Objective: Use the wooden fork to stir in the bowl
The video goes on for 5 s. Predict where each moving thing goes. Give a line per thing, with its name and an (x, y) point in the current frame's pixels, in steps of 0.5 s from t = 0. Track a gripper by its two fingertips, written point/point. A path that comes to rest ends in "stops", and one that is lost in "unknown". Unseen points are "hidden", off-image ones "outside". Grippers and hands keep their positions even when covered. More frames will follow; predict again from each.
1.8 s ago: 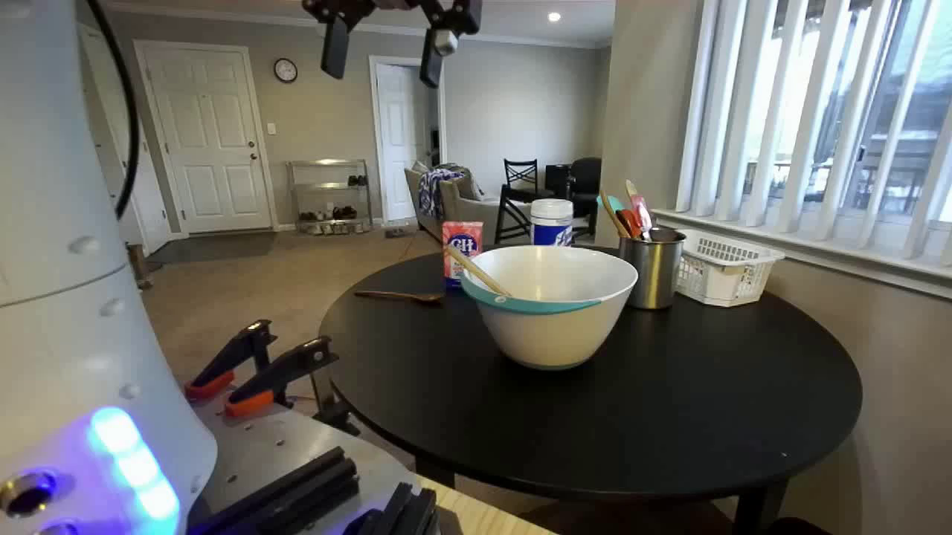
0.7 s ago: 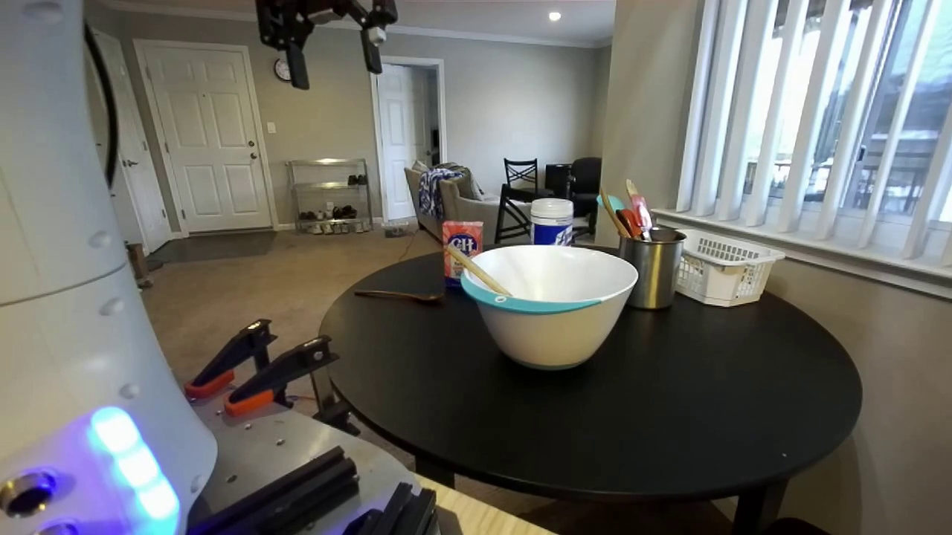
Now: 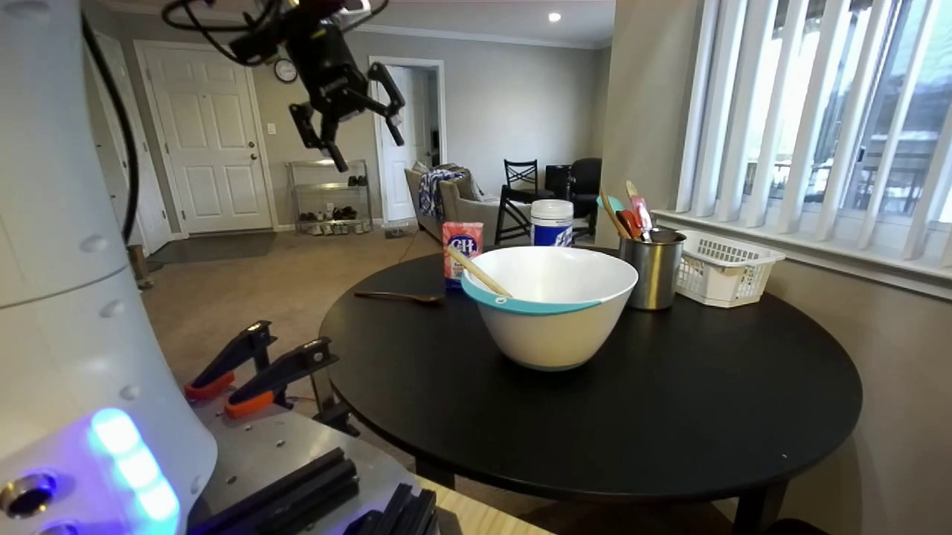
gripper: (398, 144)/(347, 168) (420, 157)/(370, 180) (420, 156)/(370, 179) (439, 186)/(396, 215) (459, 227)/(422, 259) (490, 241)/(455, 272) (491, 237)/(455, 266) (485, 236)/(463, 253) (476, 238)/(450, 258) (476, 235)/(440, 263) (477, 242)/(446, 266)

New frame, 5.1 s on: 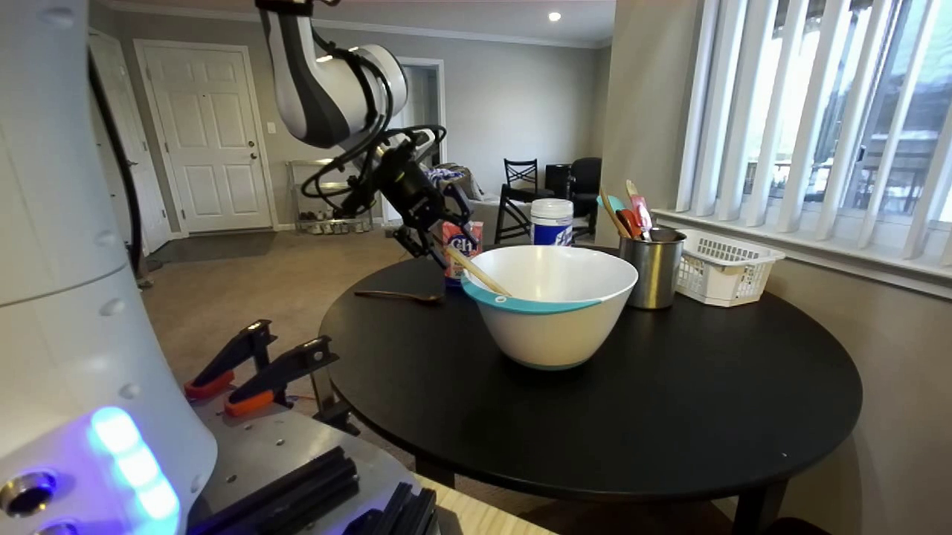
wooden fork: (506, 294) (509, 291) (515, 284) (519, 277) (511, 278) (507, 269) (509, 252) (516, 231) (528, 208) (527, 216) (503, 238)
gripper: (476, 244)/(448, 266) (472, 253)/(462, 260) (476, 240)/(471, 244) (487, 226)/(482, 230) (481, 226)/(475, 228) (477, 217)/(472, 219) (476, 202)/(471, 203) (491, 154)/(487, 156) (492, 145)/(487, 148) (491, 153)/(486, 155) (480, 169)/(477, 171)

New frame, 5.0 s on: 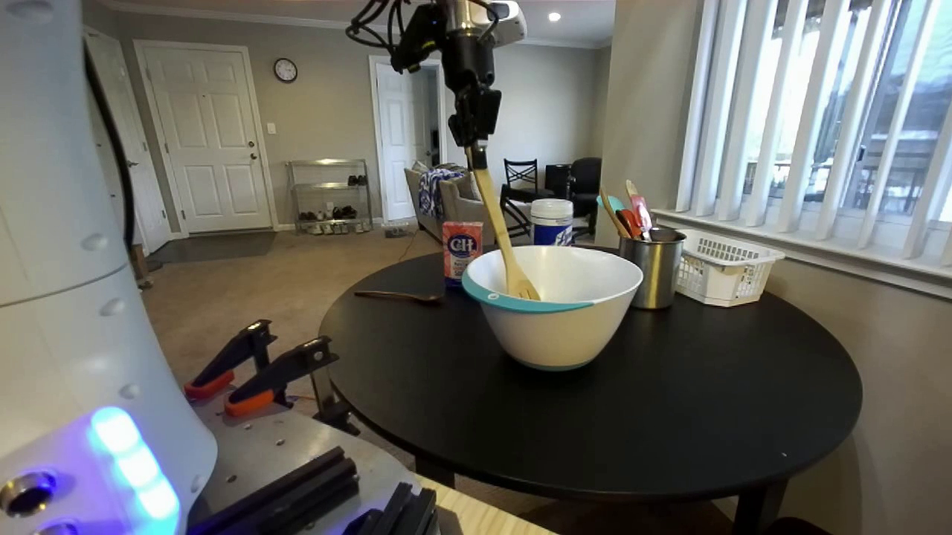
wooden fork: (503, 238) (489, 248) (510, 253) (533, 259) (545, 268) (572, 281) (576, 280) (557, 282) (533, 282) (496, 278) (503, 275)
white mixing bowl with teal handle: (553, 305) (549, 309) (557, 313) (565, 317) (565, 317) (567, 317) (574, 320) (574, 320) (570, 322) (549, 325) (535, 323)
gripper: (480, 169)/(477, 171) (470, 177)/(468, 178) (508, 186)/(506, 186) (518, 192)/(516, 192) (528, 204)/(526, 204) (554, 214)/(552, 214) (556, 216)/(553, 216) (541, 218)/(536, 219) (514, 216)/(510, 216) (474, 211)/(471, 211) (476, 206)/(473, 205)

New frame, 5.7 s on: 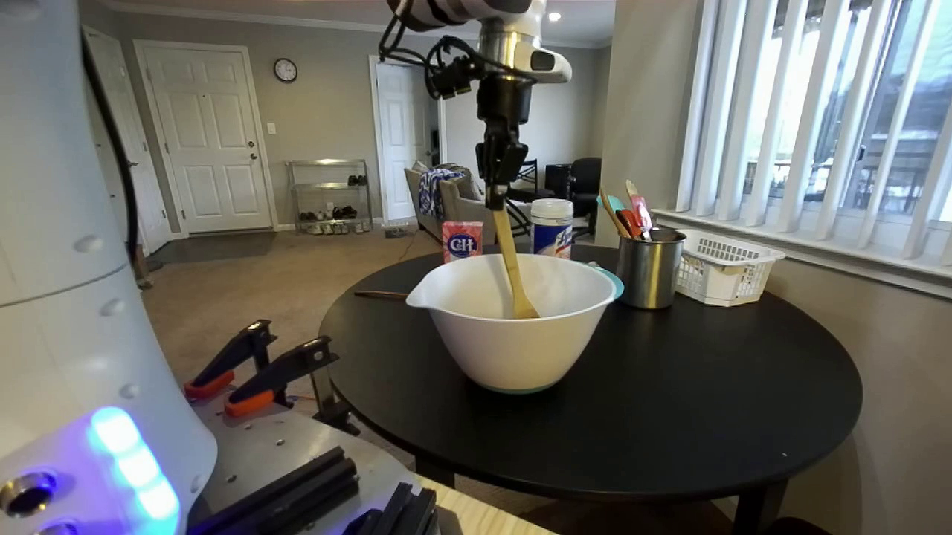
wooden fork: (513, 272) (530, 272) (535, 280) (522, 284) (501, 279) (481, 274) (475, 267) (480, 267) (504, 268) (529, 269) (547, 276)
gripper: (495, 210)/(492, 209) (518, 211)/(515, 211) (527, 214)/(523, 214) (510, 216)/(506, 217) (483, 209)/(479, 210) (462, 203)/(459, 203) (457, 199)/(455, 198) (465, 200)/(464, 199) (480, 207)/(478, 206) (519, 207)/(517, 206) (550, 210)/(547, 210)

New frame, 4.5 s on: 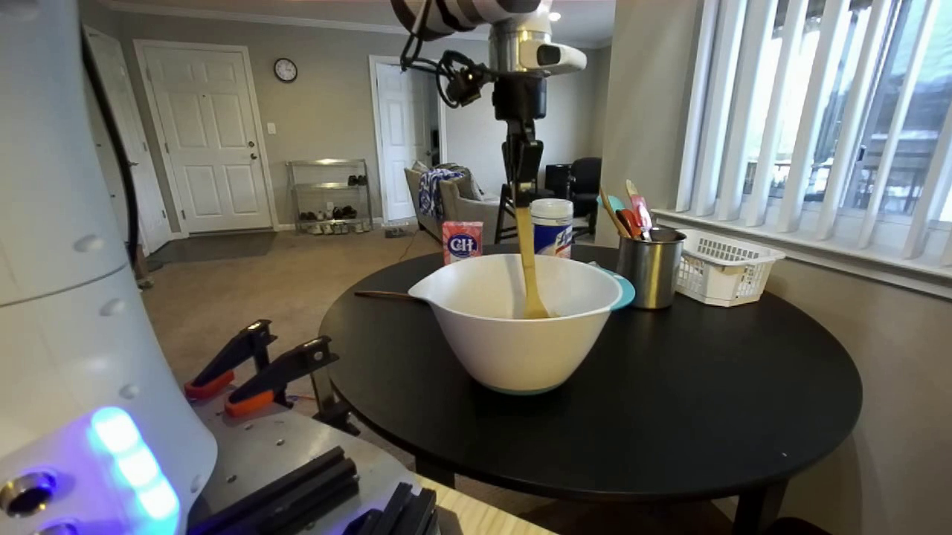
wooden fork: (531, 269) (546, 277) (522, 281) (489, 278) (485, 272) (493, 268) (507, 270) (528, 274) (530, 282) (511, 288) (486, 282)
white mixing bowl with teal handle: (522, 321) (524, 321) (530, 324) (530, 324) (530, 324) (529, 323) (528, 321) (528, 321) (539, 325) stops
gripper: (522, 207)/(520, 206) (549, 210)/(547, 210) (522, 215)/(520, 216) (476, 213)/(474, 214) (465, 207)/(465, 207) (478, 204)/(478, 203) (489, 207)/(490, 206) (511, 213)/(510, 212) (515, 219)/(513, 219) (496, 221)/(493, 222) (473, 212)/(471, 213)

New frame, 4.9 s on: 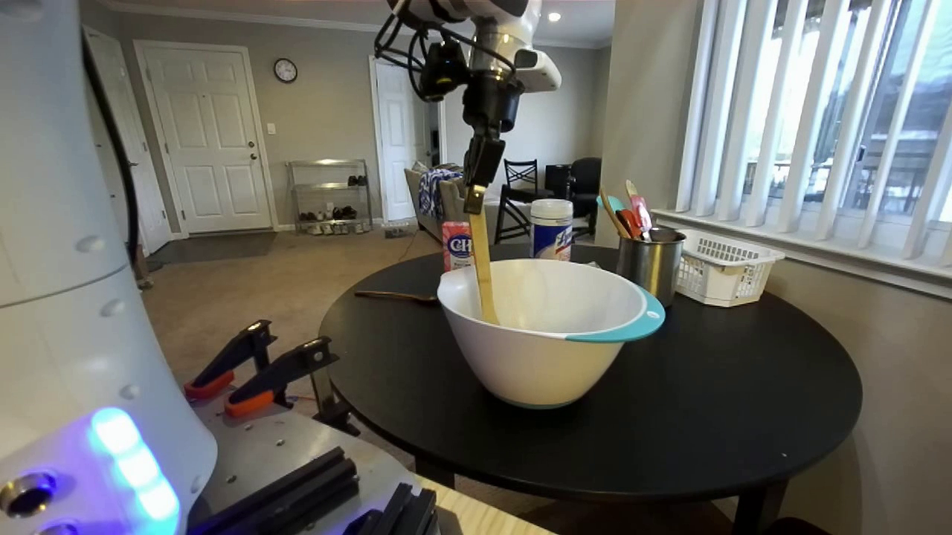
wooden fork: (486, 282) (486, 277) (498, 274) (510, 272) (521, 270) (531, 269) (558, 275) (570, 281) (544, 287) (526, 287) (509, 286)
gripper: (473, 213)/(471, 214) (474, 209)/(473, 209) (487, 208)/(487, 207) (492, 208)/(492, 207) (509, 209)/(508, 208) (529, 208)/(527, 207) (564, 210)/(561, 209) (579, 214)/(575, 214) (554, 220)/(551, 221) (529, 219)/(526, 219) (524, 219)/(521, 219)

